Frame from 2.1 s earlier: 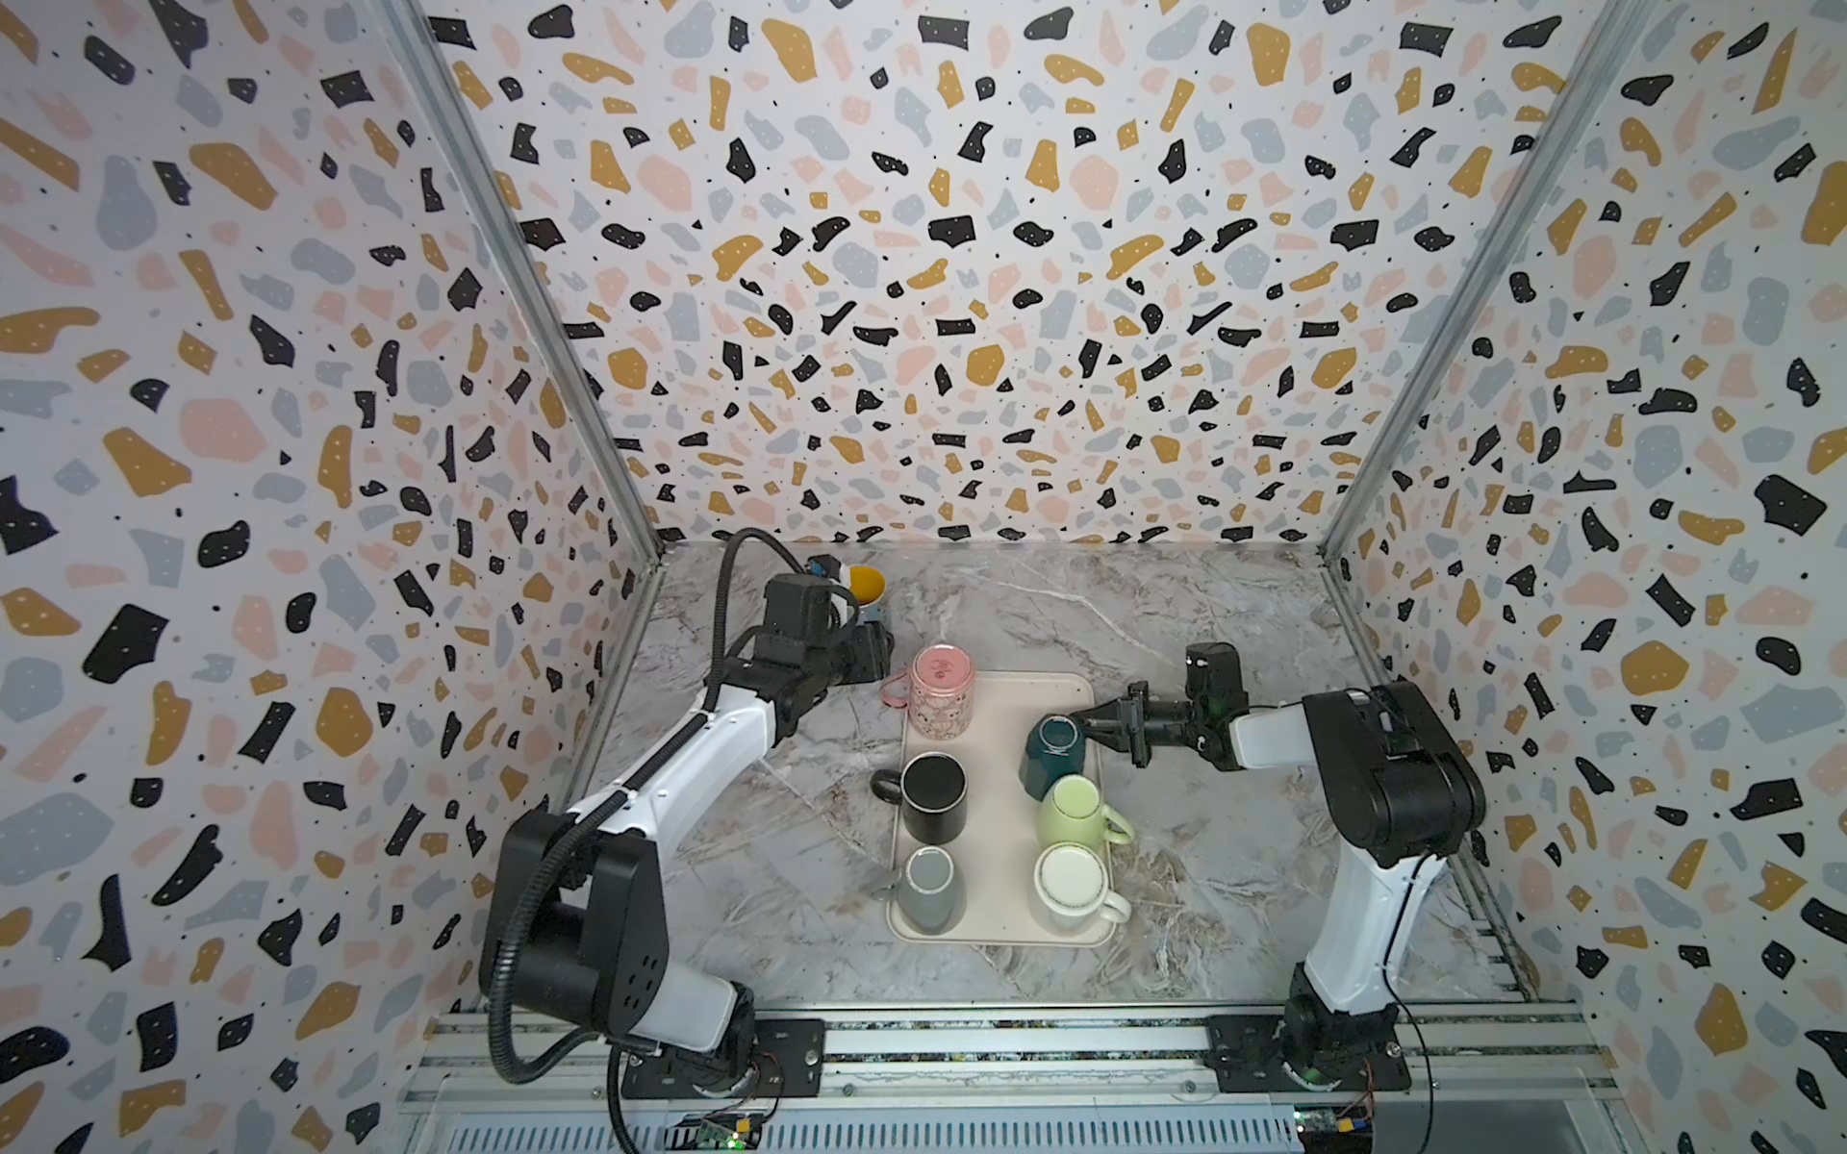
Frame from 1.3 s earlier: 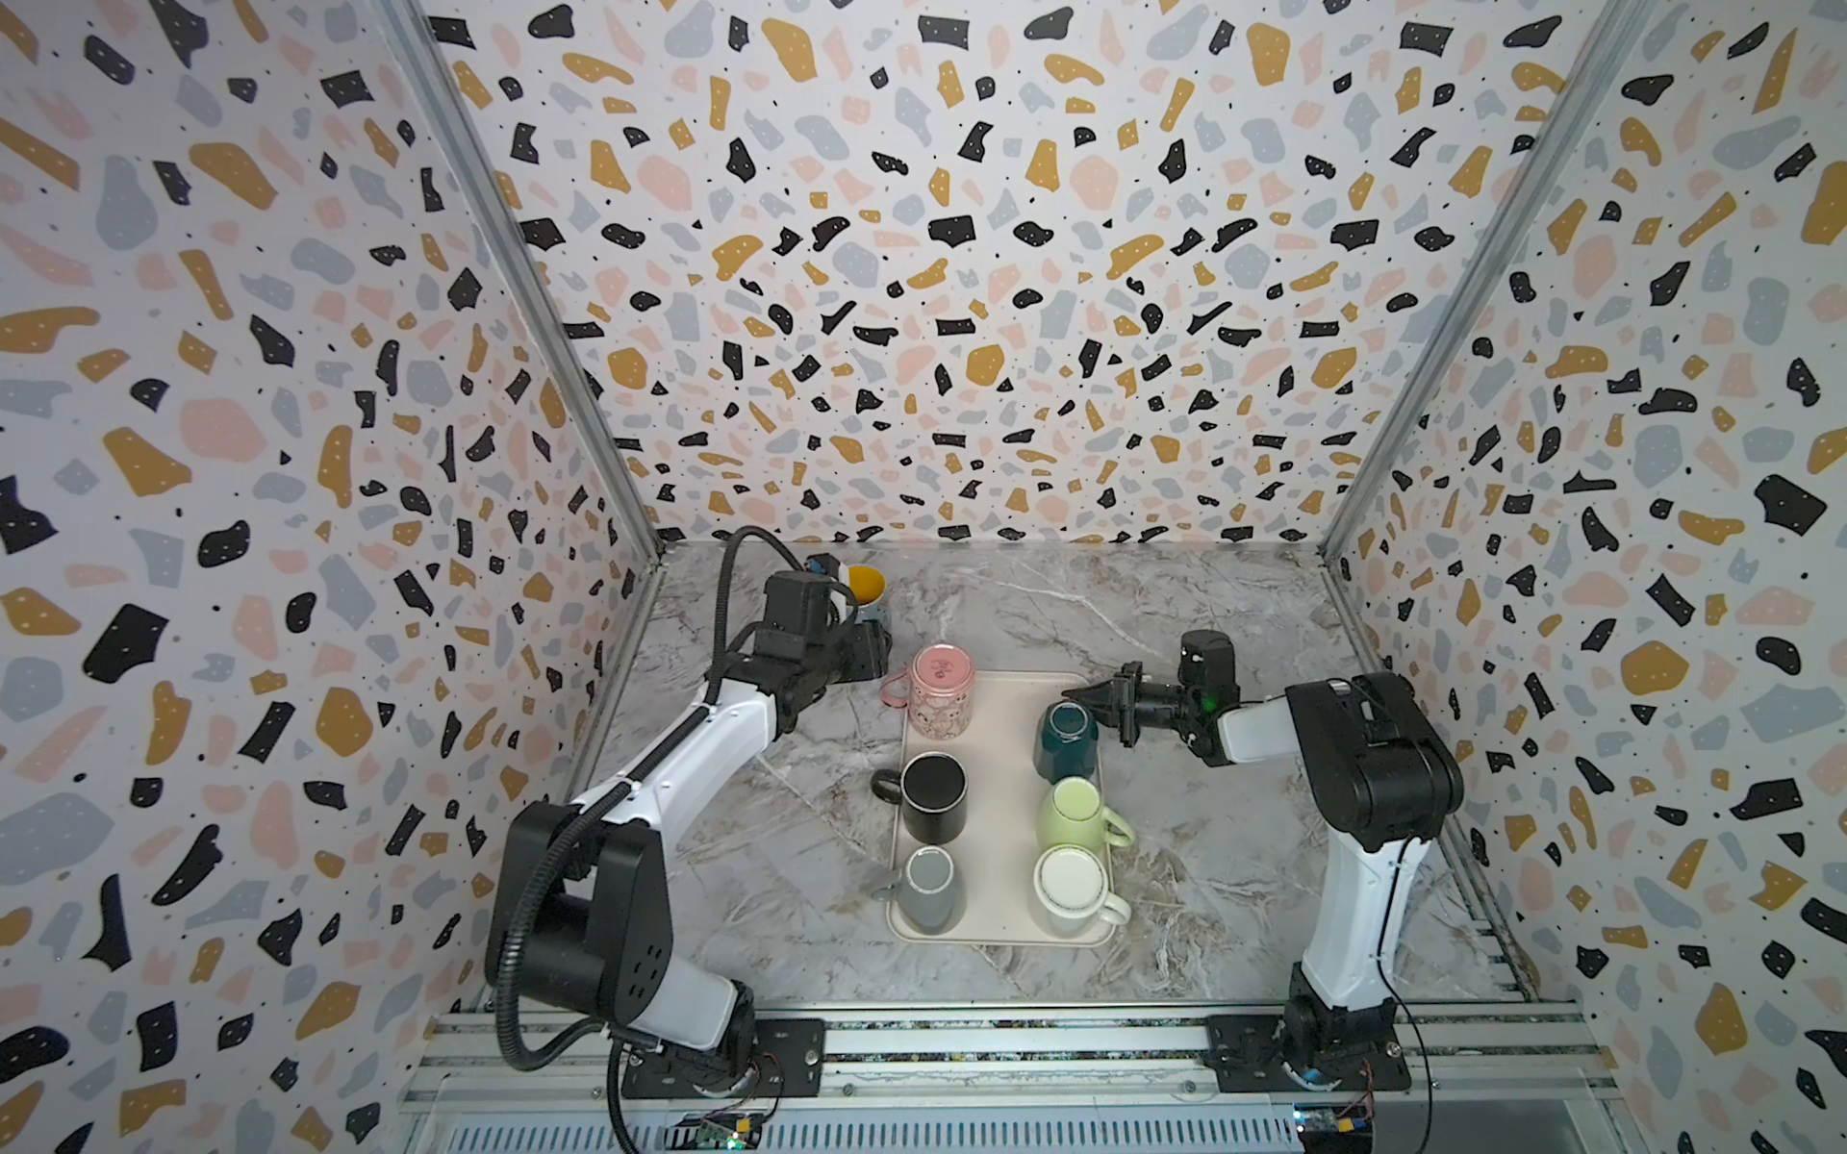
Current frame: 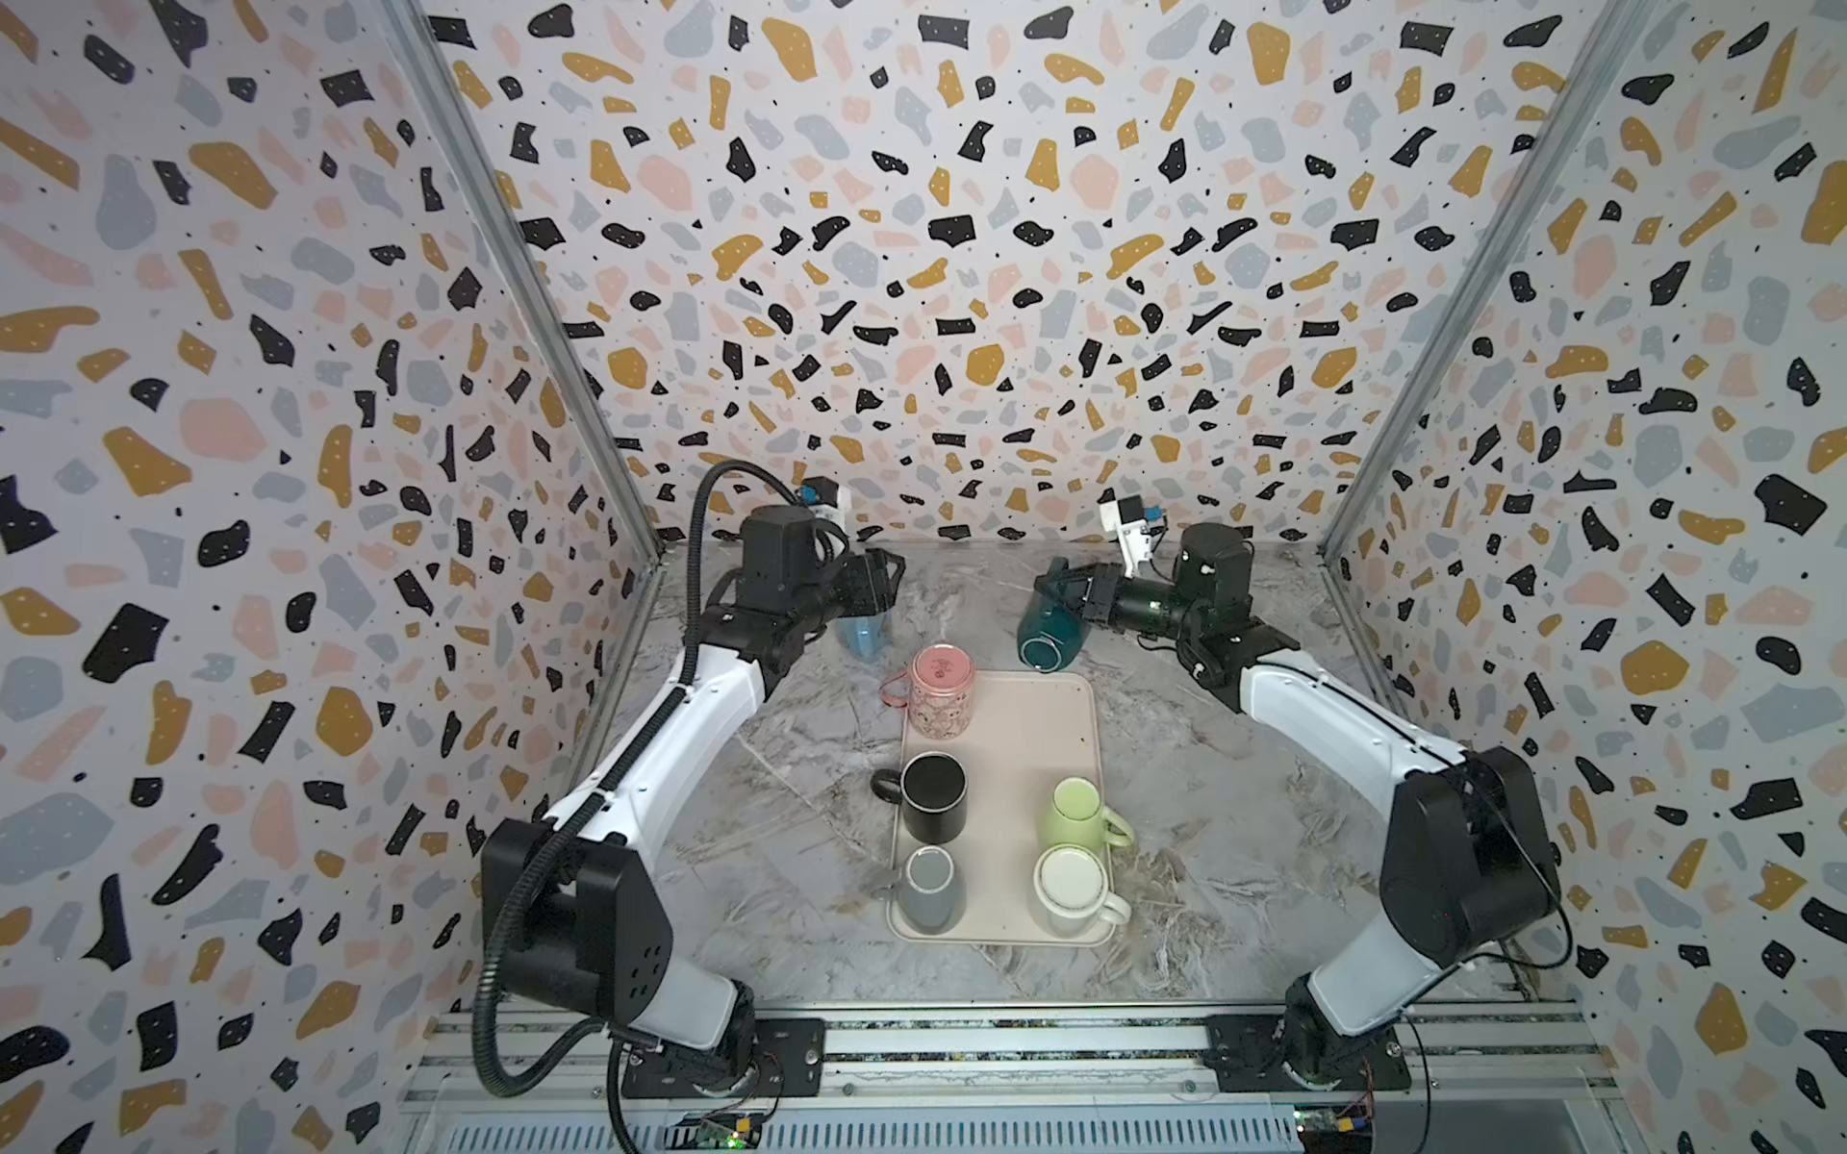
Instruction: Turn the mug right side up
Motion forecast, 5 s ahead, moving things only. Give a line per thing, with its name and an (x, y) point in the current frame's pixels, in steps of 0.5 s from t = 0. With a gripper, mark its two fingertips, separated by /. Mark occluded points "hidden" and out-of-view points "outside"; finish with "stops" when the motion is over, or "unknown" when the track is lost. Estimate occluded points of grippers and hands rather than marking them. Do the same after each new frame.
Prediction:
dark teal mug: (1050, 629) (1045, 640) (1035, 639) (1029, 635) (1022, 635) (1023, 635) (1027, 638) (1026, 638) (1021, 631) (1019, 589) (971, 586)
robot's left gripper: (865, 568)/(905, 565) (900, 552)/(936, 555) (958, 607)/(989, 620) (971, 621)/(1000, 636) (979, 633)/(1005, 645) (991, 640)/(1003, 646) (999, 647)/(1005, 649) (998, 646)/(1004, 648) (998, 633)/(1004, 634) (1004, 583)/(1010, 584) (962, 580)/(968, 581)
robot's right gripper: (1035, 583)/(1036, 584) (999, 643)/(1002, 639) (988, 657)/(991, 652) (980, 664)/(982, 659) (972, 669)/(974, 664) (973, 671)/(975, 665) (977, 673)/(979, 668) (978, 673)/(982, 664) (986, 657)/(995, 642) (1026, 657)/(1035, 644) (1064, 654)/(1075, 643)

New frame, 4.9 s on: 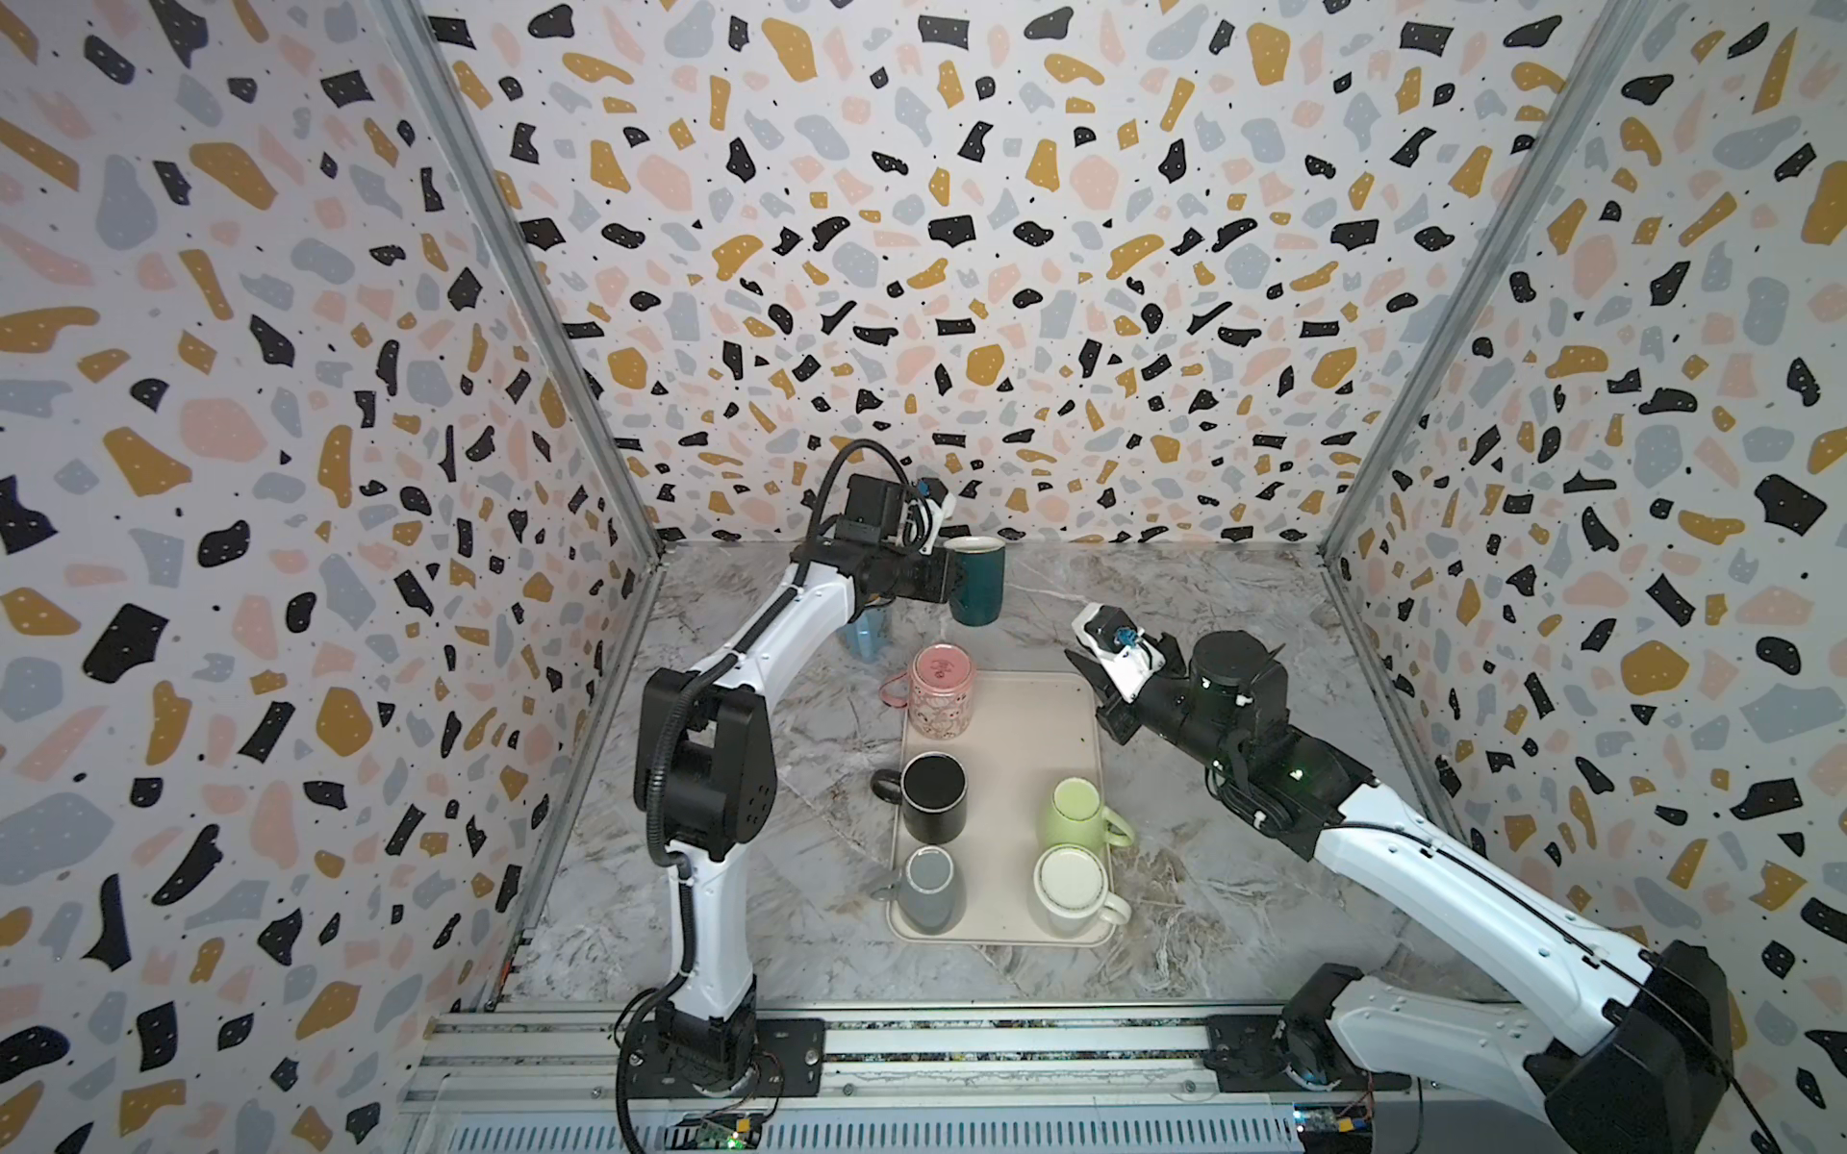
dark teal mug: (975, 580) (955, 609) (935, 597) (923, 604) stops
robot's left gripper: (965, 577)/(971, 578) (945, 611)/(951, 612) (929, 604)/(936, 605) (914, 620)/(921, 621) (915, 617)/(922, 618) (917, 615)/(924, 616) (916, 613)/(923, 615) stops

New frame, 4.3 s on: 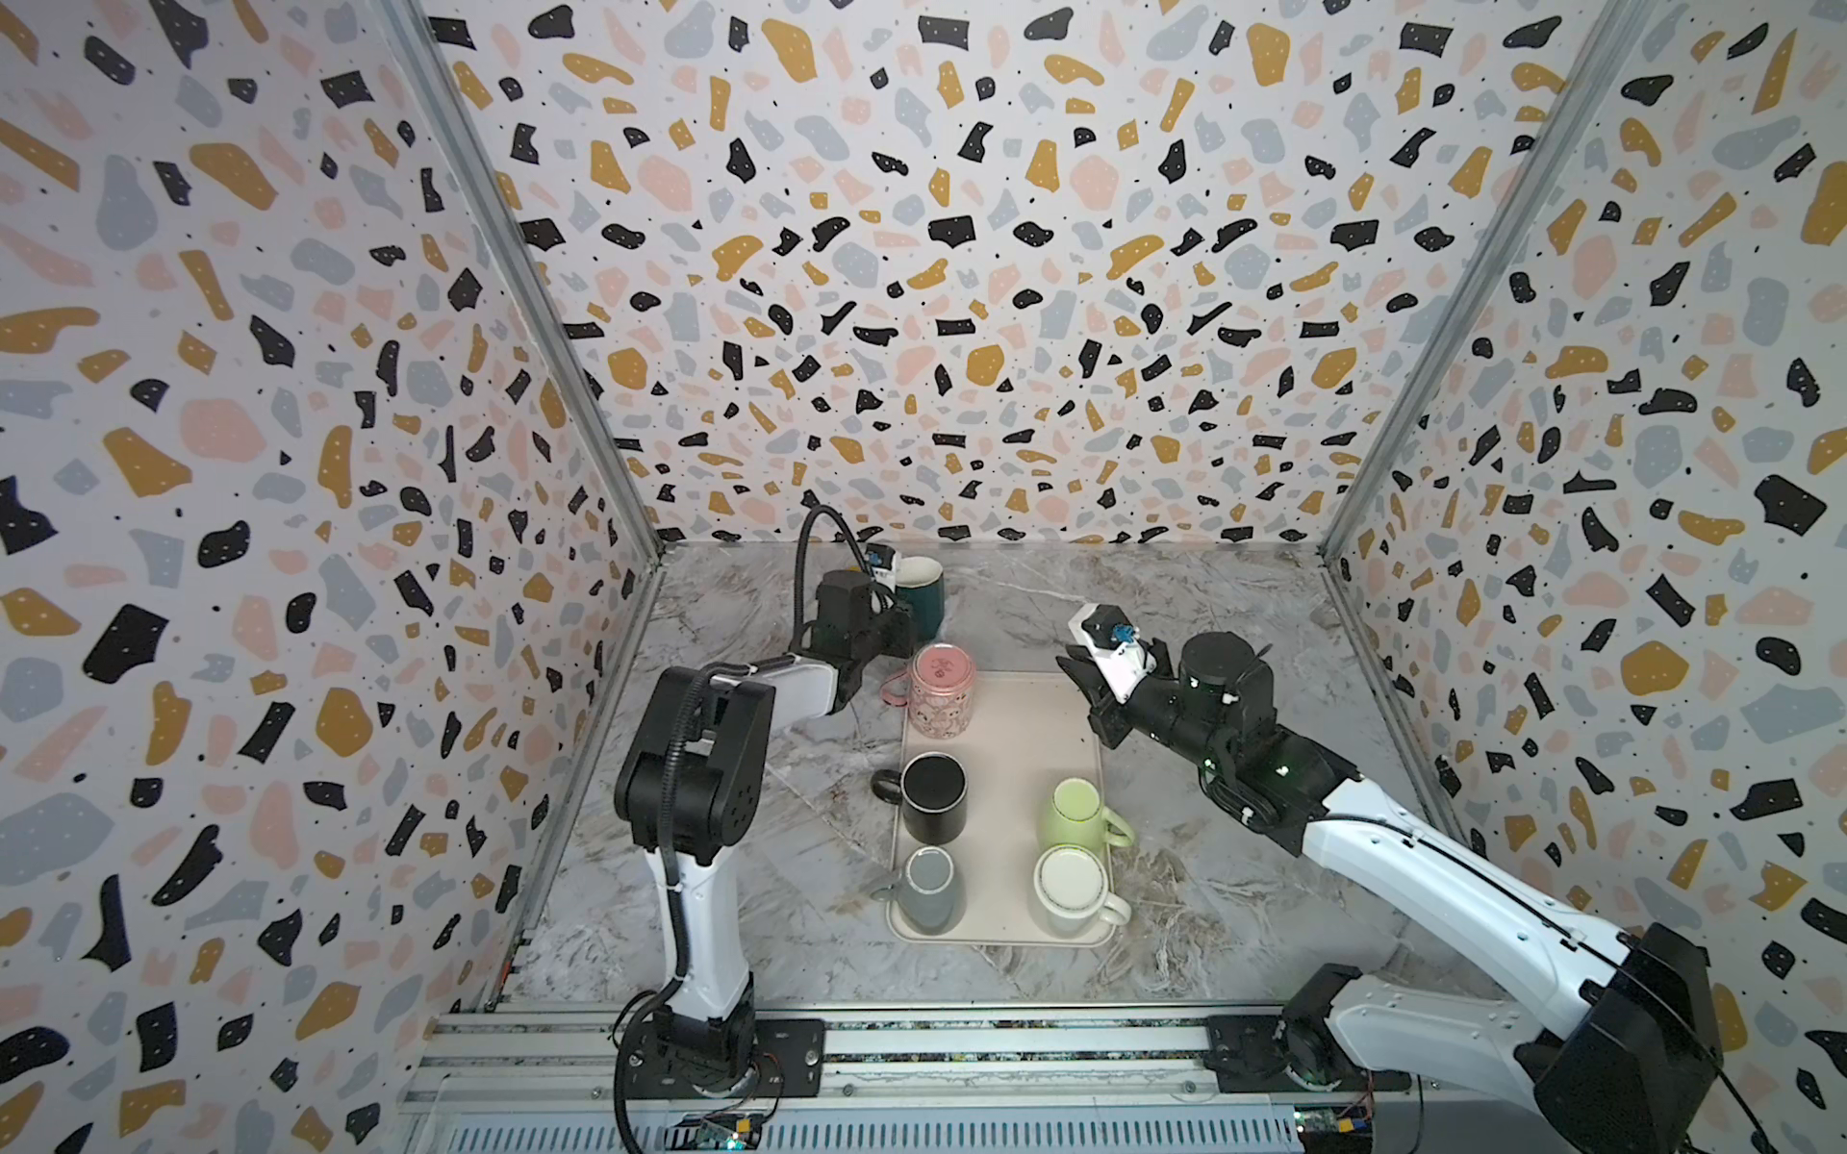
robot's left gripper: (905, 606)/(912, 607) (905, 604)/(912, 606) (905, 606)/(913, 608) (904, 608)/(917, 611) (899, 609)/(915, 612) (894, 602)/(911, 605) (873, 625)/(895, 624) (833, 647)/(855, 630) (856, 698)/(863, 671) (892, 724)/(893, 696) (895, 713)/(889, 686)

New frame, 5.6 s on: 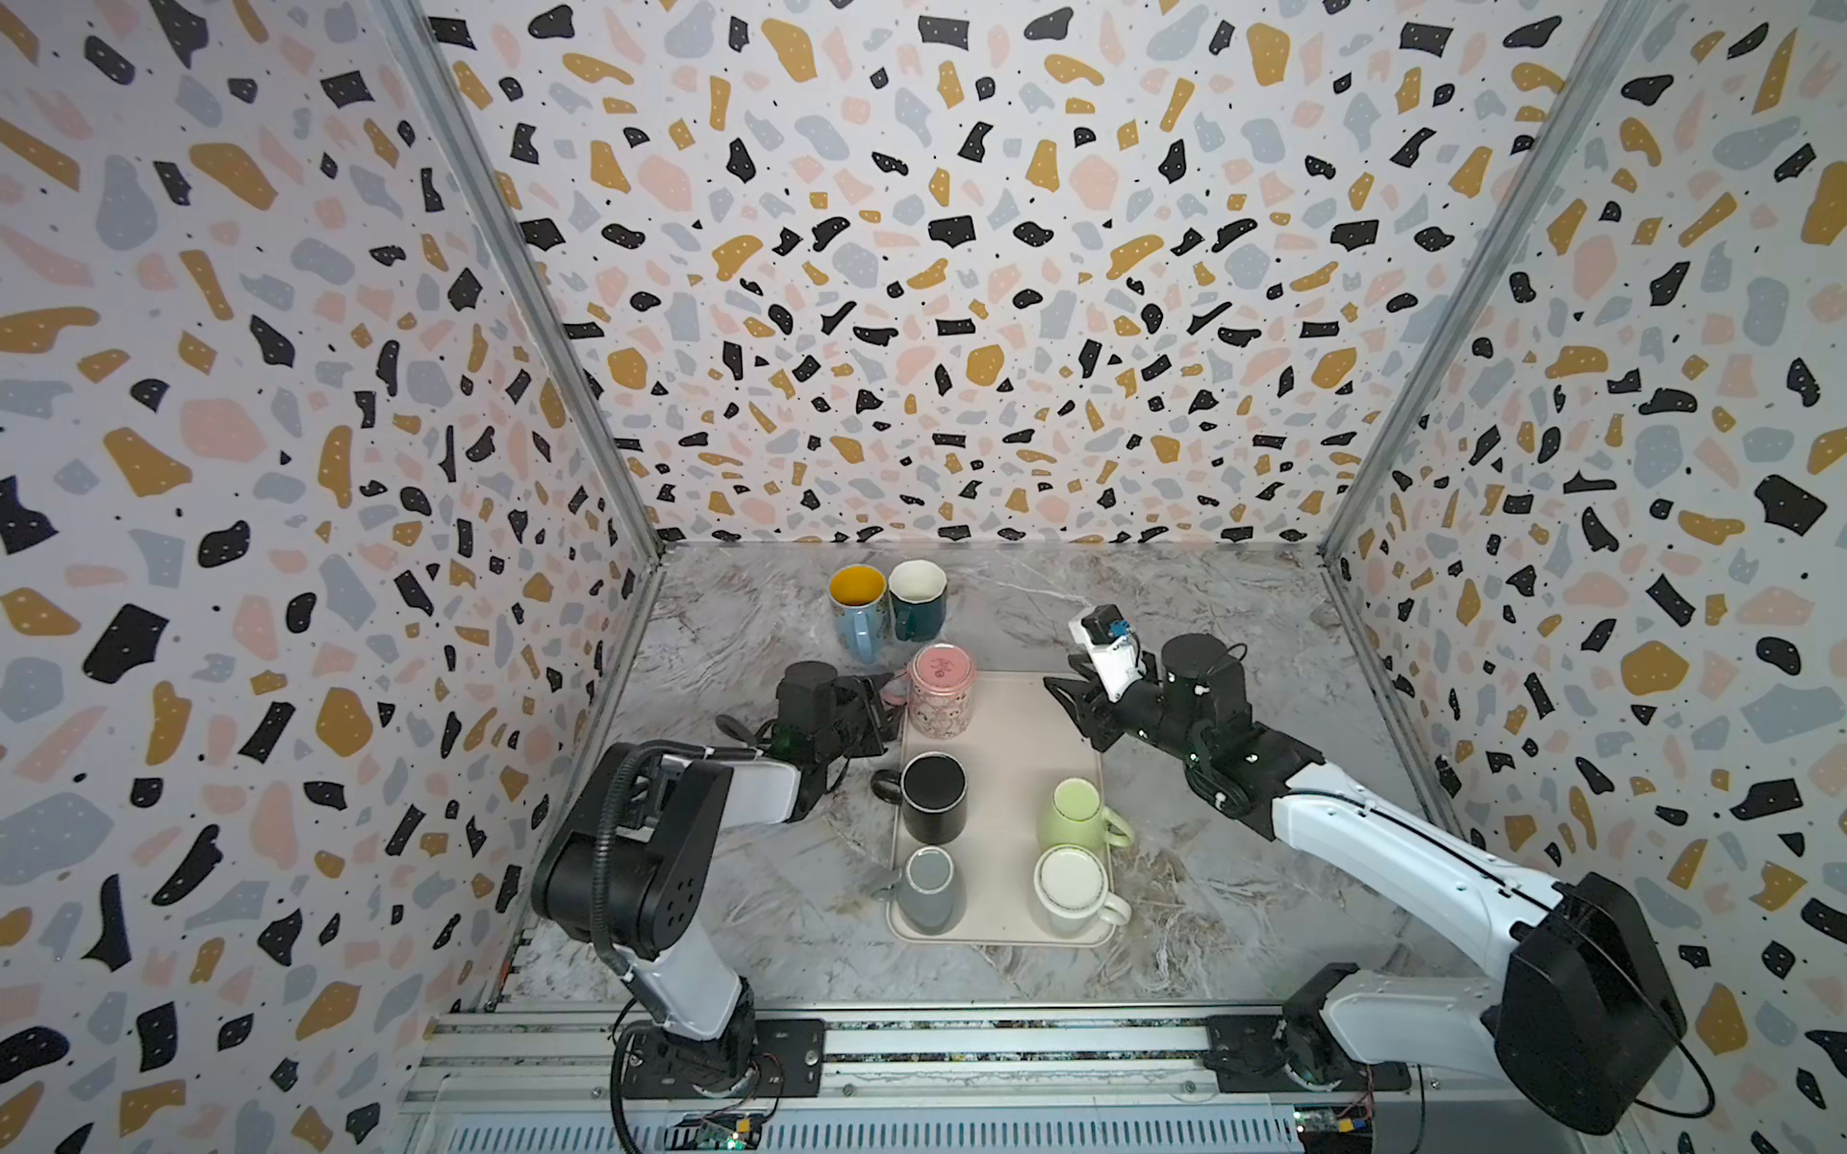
pink patterned mug: (938, 690) (938, 690) (938, 690) (940, 690) (942, 690) (944, 687) (948, 672) (955, 652) stops
robot's left gripper: (901, 706)/(892, 677) (904, 687)/(895, 659) (904, 688)/(895, 660) (909, 684)/(899, 657) (912, 669)/(907, 654) (918, 647)/(917, 644) (921, 635)/(920, 632) (950, 591)/(950, 589) (968, 577)/(969, 576) (986, 578)/(988, 578) (1006, 643)/(1009, 645)
robot's right gripper: (1046, 681)/(1068, 662) (1046, 682)/(1068, 663) (1044, 680)/(1066, 662) (1042, 681)/(1064, 663) (1040, 679)/(1063, 661) (1040, 679)/(1063, 661) (1041, 679)/(1063, 661) (1045, 677)/(1067, 659) (1056, 674)/(1078, 657) (1065, 672)/(1085, 657) (1064, 633)/(1077, 623)

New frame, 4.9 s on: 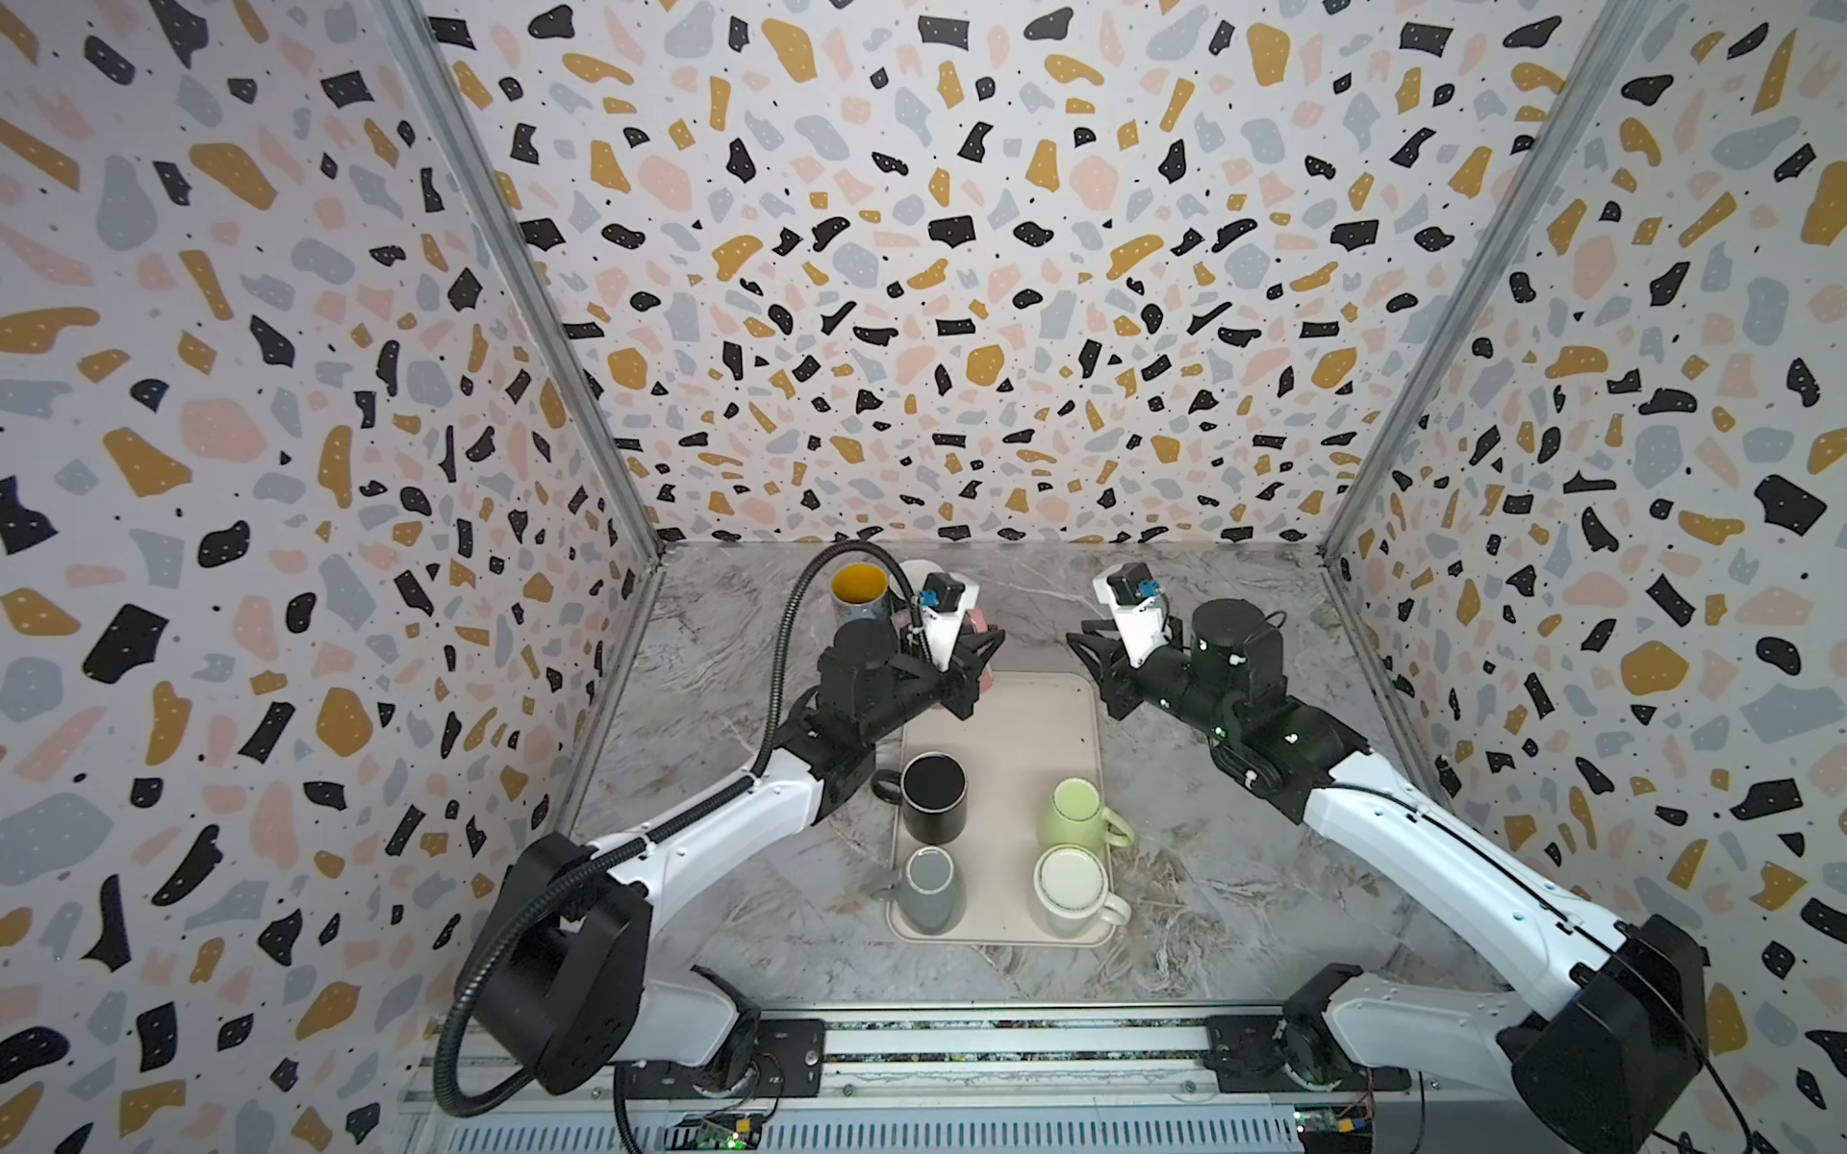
pink patterned mug: (961, 643) (963, 639) (967, 635) (977, 638) (973, 637) (972, 635) (969, 639) (975, 639) (993, 635) (1000, 622) (1000, 612)
robot's left gripper: (1000, 630)/(1002, 632) (1022, 651)/(1024, 653) (1034, 663)/(1037, 666) (1047, 672)/(1049, 675) (1041, 672)/(1043, 675) (1041, 670)/(1043, 673) (1036, 675)/(1038, 678) (1025, 674)/(1031, 681) (1013, 648)/(1034, 675) (969, 622)/(994, 643) (897, 581)/(923, 589)
robot's right gripper: (1068, 638)/(1081, 628) (1035, 653)/(1052, 635) (1015, 668)/(1027, 648) (1003, 643)/(1017, 625) (1006, 655)/(1023, 639) (994, 654)/(1010, 640) (997, 662)/(1006, 656) (995, 663)/(1002, 658) (1010, 655)/(1018, 651) (1024, 622)/(1033, 618) (1014, 632)/(1023, 626)

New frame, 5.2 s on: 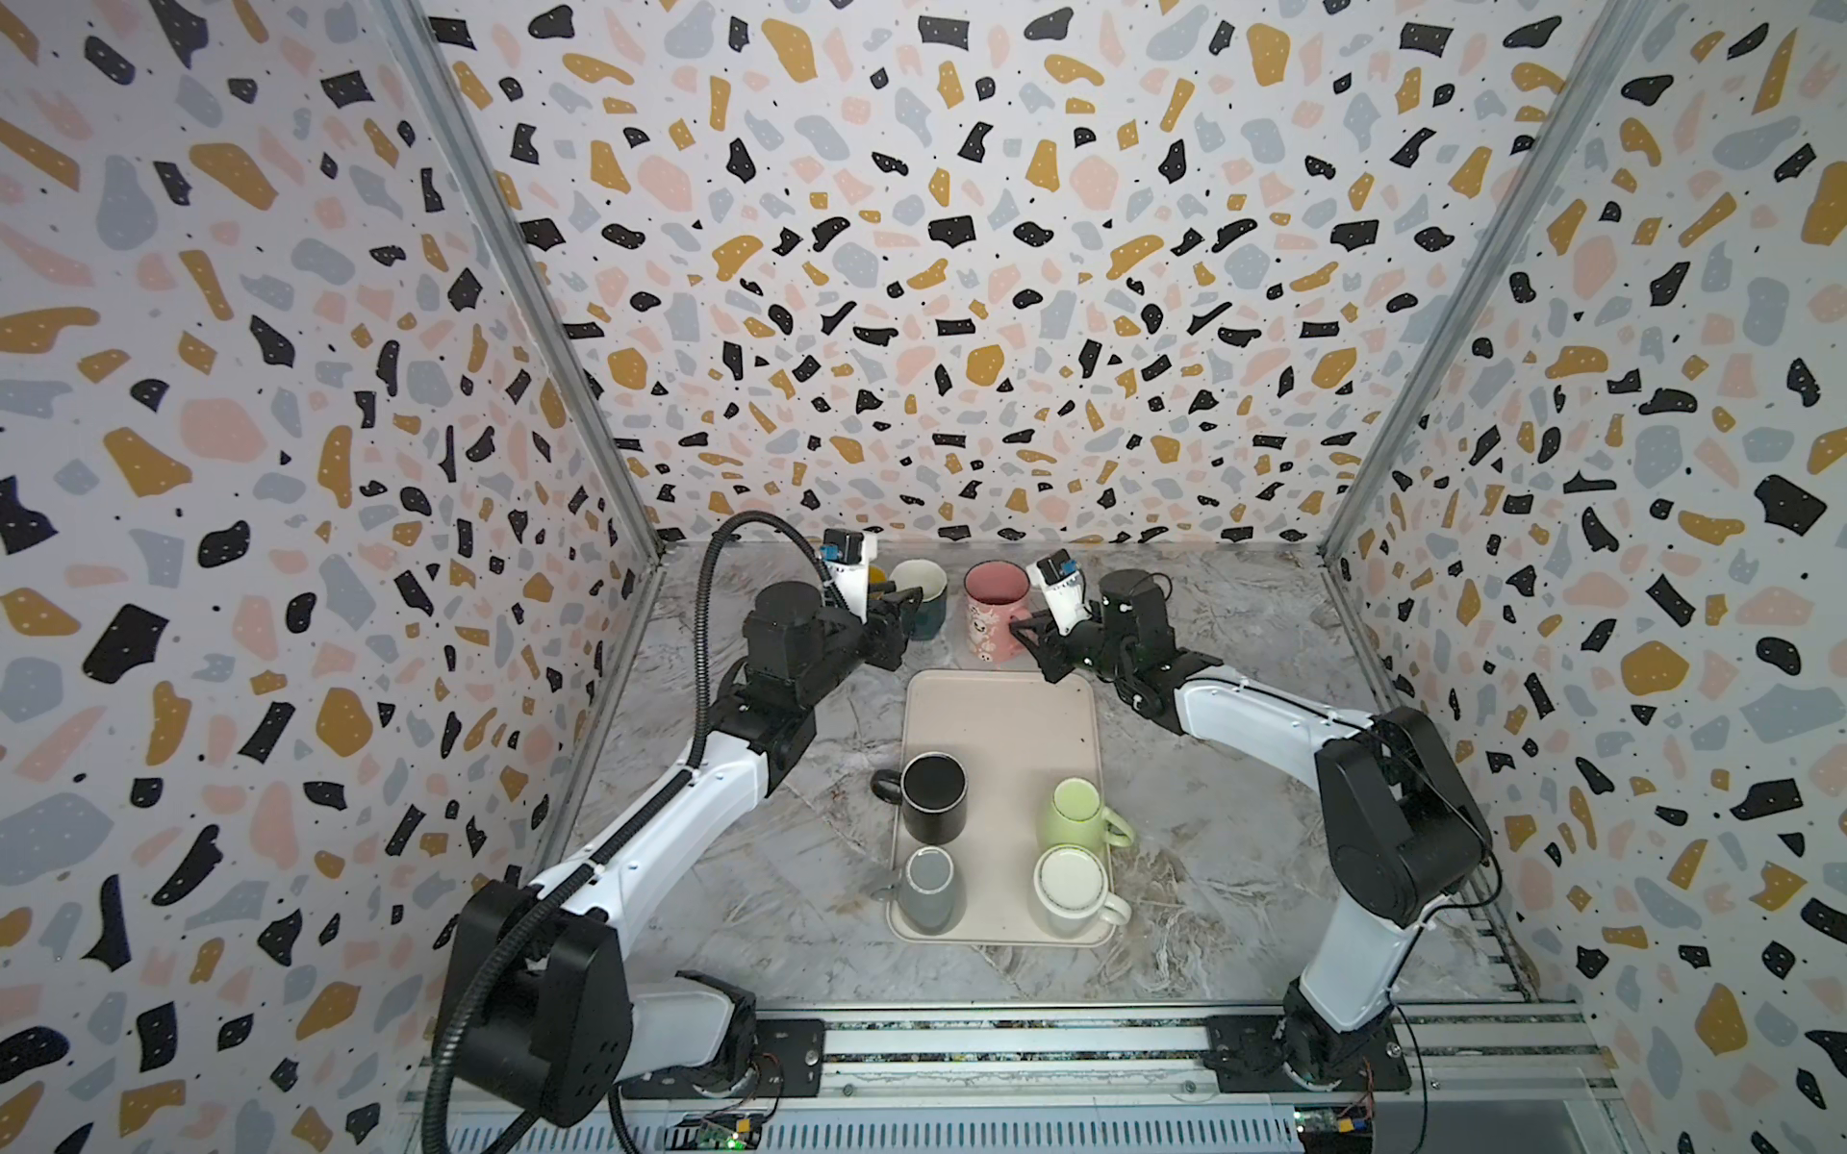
robot's left gripper: (897, 587)/(921, 593) (904, 591)/(925, 595) (903, 594)/(923, 598) (900, 593)/(921, 598) (897, 593)/(919, 598) (896, 596)/(918, 600) (875, 590)/(900, 594) (854, 588)/(882, 589) (845, 585)/(875, 586) stops
robot's right gripper: (1009, 626)/(1018, 620) (997, 636)/(1005, 630) (996, 632)/(1004, 626) (990, 626)/(999, 621) (989, 624)/(1002, 616) (986, 620)/(1012, 604) (1037, 589)/(1078, 579) (1149, 723)/(1170, 749) (1143, 779)/(1147, 824) (1125, 797)/(1128, 842) (1115, 808)/(1119, 850)

